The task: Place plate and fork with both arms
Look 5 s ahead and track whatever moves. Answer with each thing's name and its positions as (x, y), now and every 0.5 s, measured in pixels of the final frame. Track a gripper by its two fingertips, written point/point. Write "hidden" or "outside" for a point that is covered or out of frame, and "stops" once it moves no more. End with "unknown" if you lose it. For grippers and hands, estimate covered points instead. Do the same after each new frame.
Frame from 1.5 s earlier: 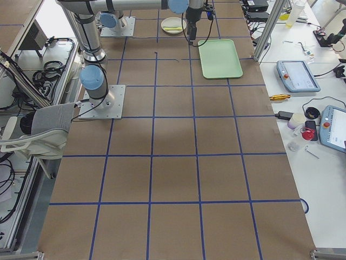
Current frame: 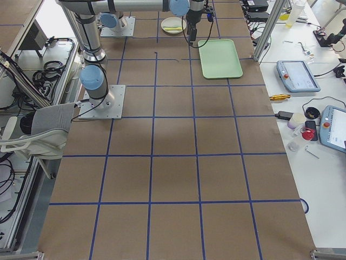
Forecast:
white round plate: (173, 25) (173, 25) (173, 25) (173, 25) (173, 25) (173, 25) (177, 22) (181, 20) (190, 25) (203, 37) (216, 49)
yellow plastic fork: (173, 28) (173, 28) (173, 28) (173, 28) (173, 28) (173, 28) (177, 25) (181, 23) (190, 29) (202, 41) (215, 53)
robot's left gripper: outside/(184, 2) outside/(184, 3) outside/(182, 3) (175, 6)/(176, 11) (172, 15)/(171, 18) (171, 16)/(171, 18) (172, 17)/(172, 18) (178, 11)/(178, 11) (192, 15)/(192, 15) (207, 29)/(207, 29) (213, 41)/(213, 41)
robot's right gripper: (189, 35)/(190, 45) (190, 34)/(192, 45) (193, 37)/(194, 48) stops

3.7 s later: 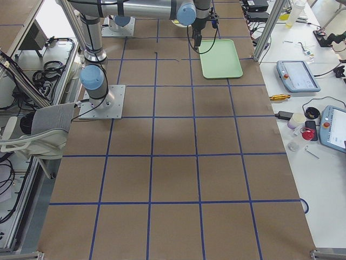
white round plate: (183, 18) (196, 30) (208, 42) (218, 52) (218, 55) stops
yellow plastic fork: (183, 22) (195, 34) (208, 46) (217, 55) (216, 59) stops
robot's left gripper: (182, 11)/(182, 11) (199, 20)/(199, 20) (210, 34)/(211, 34) (213, 44)/(213, 44) (212, 47)/(213, 47) (212, 49)/(213, 49) (213, 48)/(213, 48) (213, 34)/(215, 38) (206, 15)/(208, 20) (202, 11)/(203, 16) (201, 11)/(202, 17)
robot's right gripper: (194, 39)/(195, 49) (194, 39)/(196, 50) (194, 39)/(195, 50) (193, 40)/(194, 50) (193, 40)/(194, 50) (193, 40)/(194, 50) (193, 40)/(194, 50) (204, 41)/(206, 52) (218, 46)/(221, 55) (221, 51)/(222, 57) (217, 55)/(218, 61)

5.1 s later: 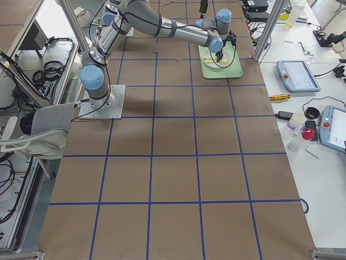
yellow plastic fork: (216, 61) (216, 61) (216, 61) (217, 59) (217, 58) (218, 59) (219, 63) (220, 67) (220, 71) stops
robot's right gripper: (217, 56)/(218, 61) (215, 58)/(216, 64) (215, 59)/(215, 65) (214, 60)/(215, 65) (215, 61)/(215, 63) (219, 55)/(219, 57) (222, 62)/(222, 64) (219, 68)/(220, 70) (218, 70)/(218, 72) (218, 66)/(219, 73) (220, 57)/(222, 67)

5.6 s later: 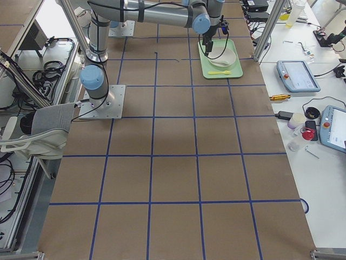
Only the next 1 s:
robot's left gripper: (195, 0)/(196, 7) outside/(192, 6) outside/(187, 3)
robot's right gripper: (204, 45)/(206, 55) (191, 37)/(193, 46) (189, 32)/(191, 42)

